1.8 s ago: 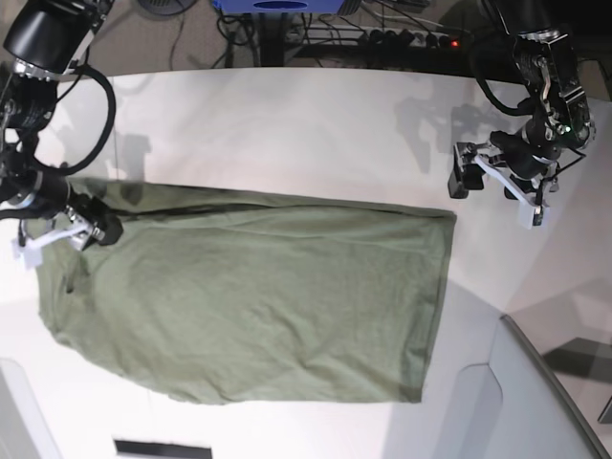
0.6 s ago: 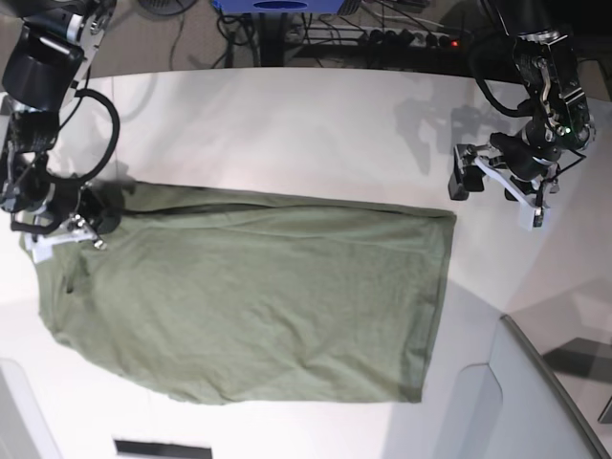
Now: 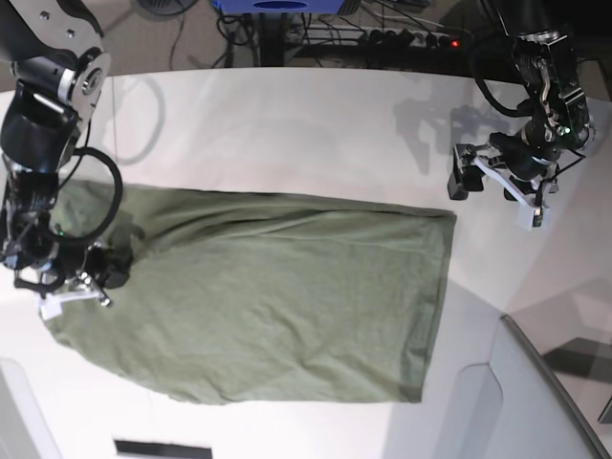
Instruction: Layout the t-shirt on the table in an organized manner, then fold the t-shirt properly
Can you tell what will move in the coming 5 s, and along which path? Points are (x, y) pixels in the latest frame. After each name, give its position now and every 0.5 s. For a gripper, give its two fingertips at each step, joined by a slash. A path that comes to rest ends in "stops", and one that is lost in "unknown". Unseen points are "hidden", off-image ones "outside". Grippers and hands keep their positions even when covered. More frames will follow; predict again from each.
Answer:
robot's left gripper: (504, 197)/(454, 196) (505, 197)/(455, 196) (503, 197)/(452, 196) (498, 194)/(449, 196) (500, 192)/(451, 194) (495, 190)/(445, 188) (473, 192)/(422, 182) (436, 230)/(436, 230) (448, 200)/(448, 200) stops
robot's right gripper: (124, 286)/(124, 285) (127, 298)/(127, 297) (95, 299)/(76, 287) (55, 241)/(35, 230) (62, 234)/(54, 230) (63, 237)/(59, 236) (66, 198)/(42, 185) (105, 267)/(77, 262) (88, 295)/(59, 287) (70, 269)/(69, 268) (75, 277)/(73, 277)

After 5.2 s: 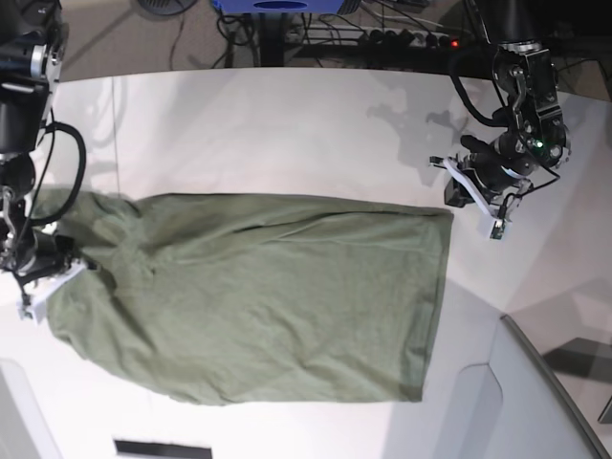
robot's left gripper: (449, 202)/(448, 202) (449, 202)/(448, 202) (449, 202)/(448, 202) (449, 202)/(448, 202) (449, 202)/(448, 202) (446, 198)/(445, 198) (450, 199)/(450, 199) (456, 196)/(456, 196) (456, 191)/(454, 191) (489, 179)/(452, 182) (480, 170)/(446, 176)
robot's right gripper: (80, 271)/(78, 271) (76, 273)/(66, 269) (60, 280)/(55, 278) (71, 278)/(57, 272) (69, 277)/(68, 277) (72, 256)/(71, 256) (70, 276)/(62, 271) (32, 251)/(11, 233) (74, 183)/(50, 159) (66, 221)/(49, 194) (47, 197)/(38, 175)

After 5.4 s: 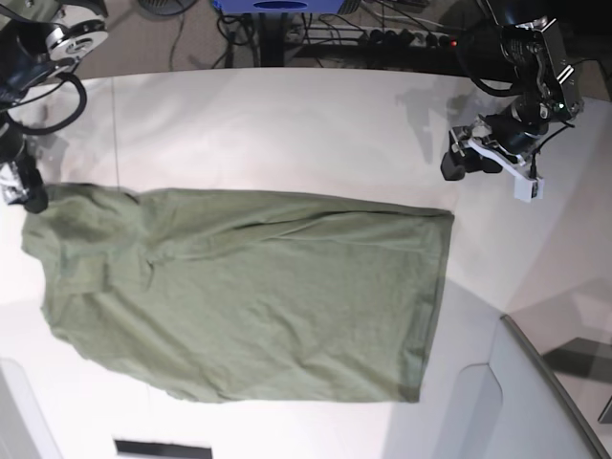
robot's left gripper: (482, 171)/(448, 177) (469, 172)/(435, 175) (463, 195)/(431, 205) (443, 210)/(443, 210) (433, 216)/(433, 216) (425, 248)/(424, 248) (413, 307)/(413, 308) (465, 197)/(439, 207) (457, 212)/(433, 226) (450, 225)/(429, 241) (436, 227)/(435, 228)
robot's right gripper: (42, 208)/(34, 178) (43, 214)/(40, 195) (66, 207)/(65, 206) (65, 207)/(65, 206) stops

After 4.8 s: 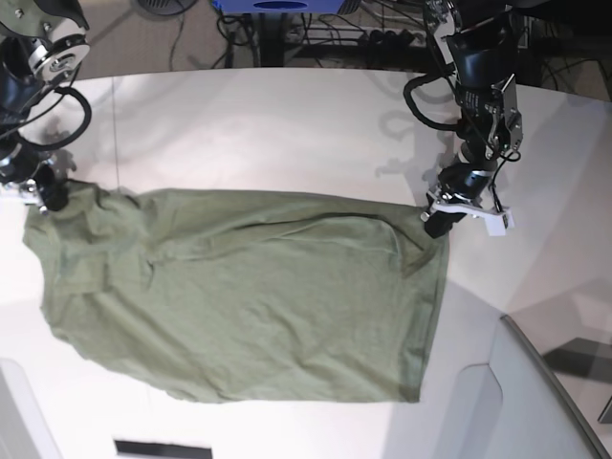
green t-shirt: (245, 292) (245, 290) (245, 288) (247, 283) (251, 262) (255, 241) (264, 225) (269, 211) (269, 202) stops
robot's left gripper: (435, 227)/(434, 227) (439, 235)/(438, 236) (455, 261)/(454, 261) (461, 230)/(460, 231) (461, 190)/(460, 190) (473, 178)/(471, 178) (476, 154)/(474, 154) (493, 134)/(492, 134) (487, 127)/(486, 127) (494, 119)/(482, 124) (564, 117)/(531, 138)
robot's right gripper: (61, 205)/(60, 204) (58, 213)/(58, 212) (22, 241)/(21, 239) (35, 215)/(34, 214) (48, 186)/(47, 185) (47, 167)/(46, 166) (53, 141)/(52, 140) (52, 140)/(51, 139) (54, 127)/(53, 126) (59, 135)/(45, 120) (27, 157)/(12, 142)

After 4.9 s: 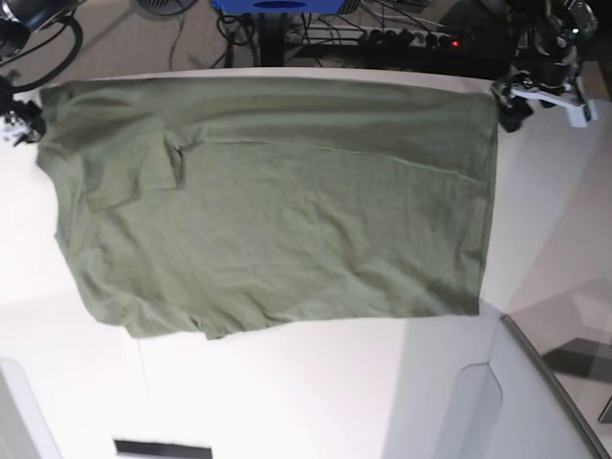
robot's left gripper: (543, 108)/(510, 128) (496, 237)/(477, 239) (415, 254)/(415, 254) (417, 240)/(417, 240) (414, 234)/(414, 233) (414, 233)/(414, 233) (414, 233)/(414, 233) (415, 233)/(415, 233) (415, 233)/(415, 233) (415, 228)/(414, 228) (478, 255)/(478, 255)
robot's right gripper: (39, 146)/(24, 131) (54, 265)/(34, 257) (79, 296)/(60, 287) (77, 275)/(60, 265) (77, 287)/(76, 287) (91, 272)/(90, 272) (137, 214)/(130, 213) (120, 276)/(92, 270) (129, 287)/(103, 280) (119, 289)/(115, 288) (113, 302)/(112, 302)

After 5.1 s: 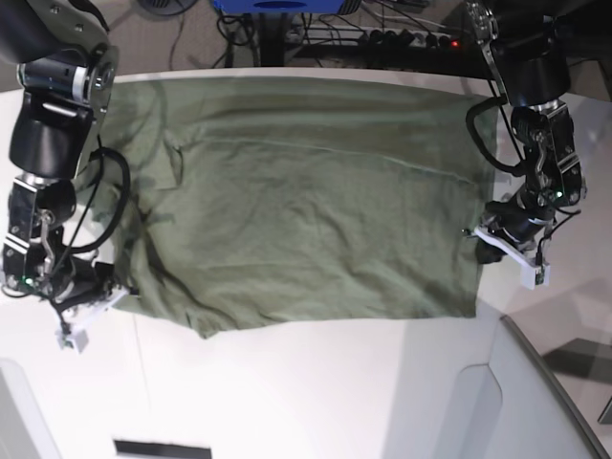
green t-shirt: (281, 196) (281, 196) (281, 196) (281, 196) (281, 196) (281, 196) (281, 196) (279, 194) (275, 190) (273, 186) (273, 186)
robot's left gripper: (484, 259)/(480, 260) (500, 249)/(458, 266) (475, 259)/(474, 259) (493, 270)/(486, 273) (526, 265)/(504, 281) (497, 251)/(475, 265) (476, 258)/(465, 264) (466, 258)/(465, 258) (470, 226)/(469, 226) (488, 208)/(472, 212) (514, 220)/(481, 238)
robot's right gripper: (120, 300)/(119, 300) (116, 292)/(116, 291) (117, 292)/(116, 291) (117, 292)/(116, 291) (118, 292)/(117, 291) stops

